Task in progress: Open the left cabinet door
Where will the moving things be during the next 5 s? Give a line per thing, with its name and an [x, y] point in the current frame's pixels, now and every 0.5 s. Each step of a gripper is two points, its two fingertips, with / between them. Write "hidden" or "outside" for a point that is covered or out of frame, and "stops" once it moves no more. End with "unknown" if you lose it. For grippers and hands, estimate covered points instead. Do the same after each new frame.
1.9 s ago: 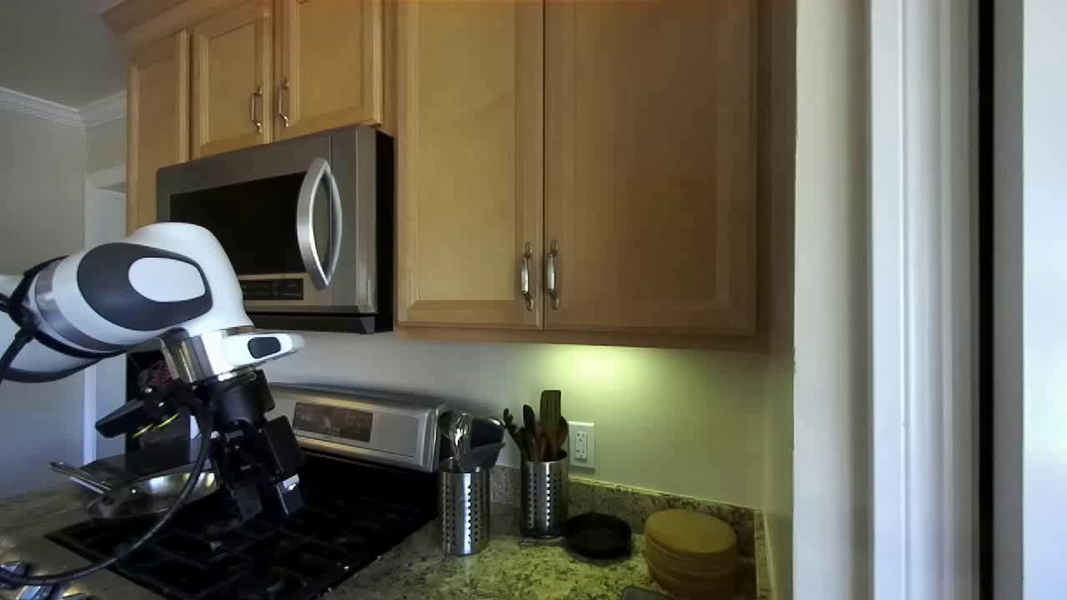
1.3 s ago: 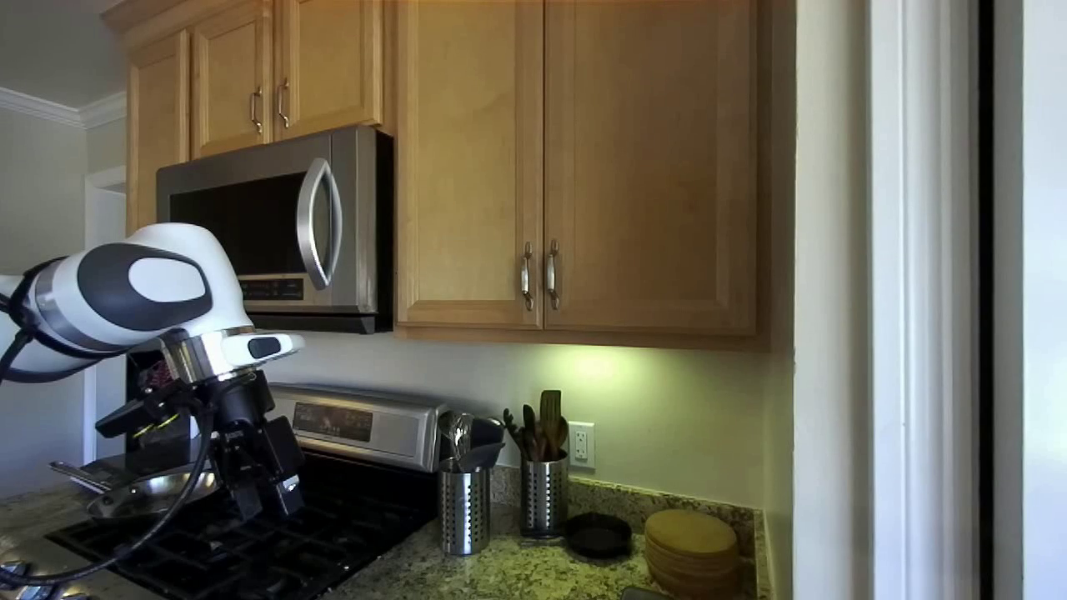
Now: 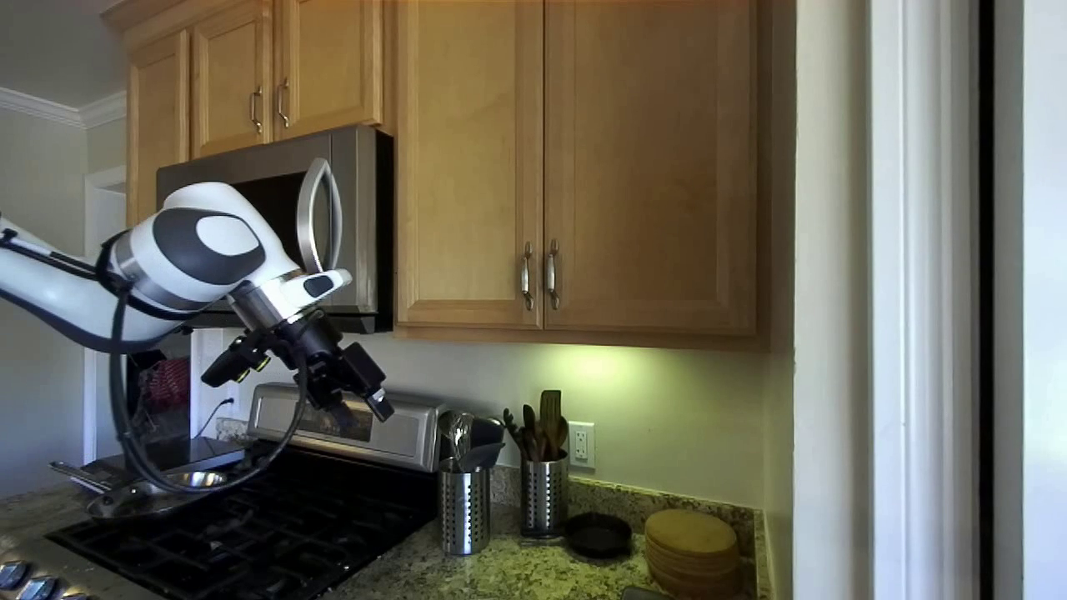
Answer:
gripper: [387, 416]/[354, 427] [456, 380]/[417, 389] [466, 379]/[427, 388] [489, 353]/[451, 363] [516, 302]/[480, 312] [541, 283]/[508, 292] [542, 289]/[523, 292] [536, 289]/[522, 291] [532, 289]/[526, 290] stops

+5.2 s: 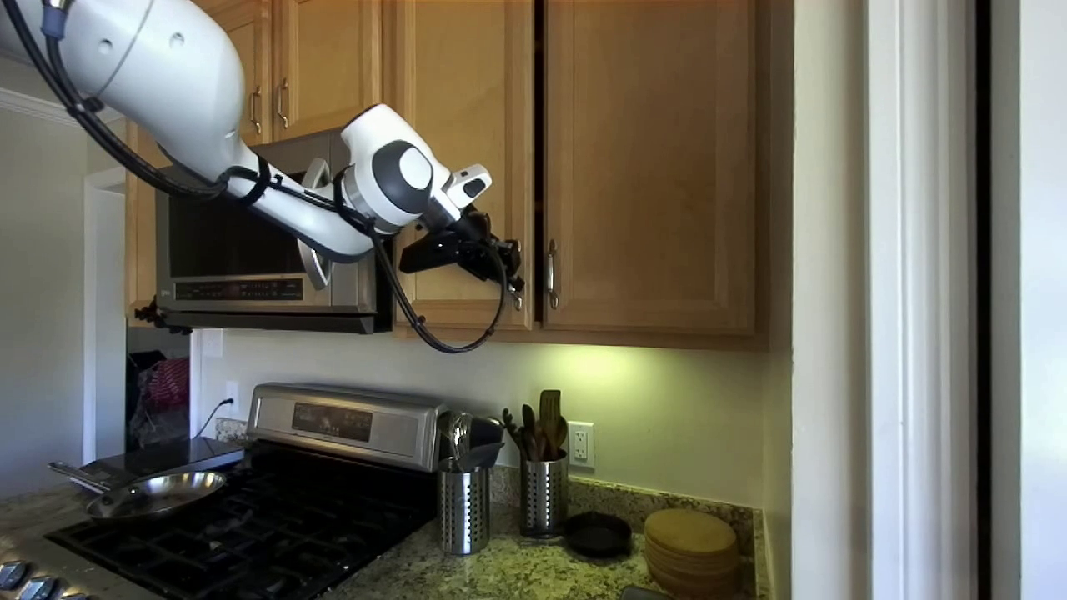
wooden cabinet door with metal handle: [465, 163] [448, 163] [426, 164] [411, 165] [407, 165] [407, 165] [407, 165] [407, 165] [405, 165] [396, 165] [373, 165]
gripper: [520, 287]/[514, 289] [486, 285]/[479, 287] [428, 283]/[422, 285] [396, 277]/[383, 283] [393, 256]/[359, 273] [401, 212]/[363, 239] [441, 185]/[405, 219] [489, 249]/[450, 268] [515, 296]/[475, 303] [504, 298]/[464, 302] [480, 282]/[438, 288]

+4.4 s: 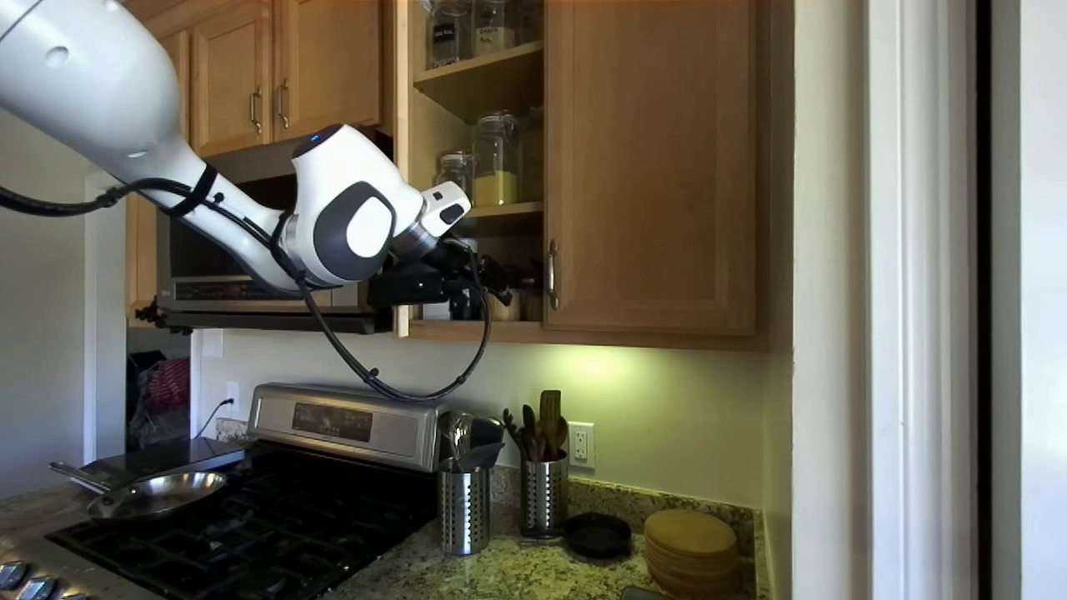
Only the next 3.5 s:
wooden cabinet door with metal handle: [400, 165] [378, 165] [356, 165] [340, 165] [334, 165] [329, 165] [323, 165] [317, 165]
gripper: [507, 300]/[467, 304] [485, 285]/[443, 291] [462, 260]/[418, 268] [428, 264]/[381, 271] [421, 314]/[373, 319] [456, 367]/[407, 386] [429, 427]/[372, 452] [410, 470]/[345, 487]

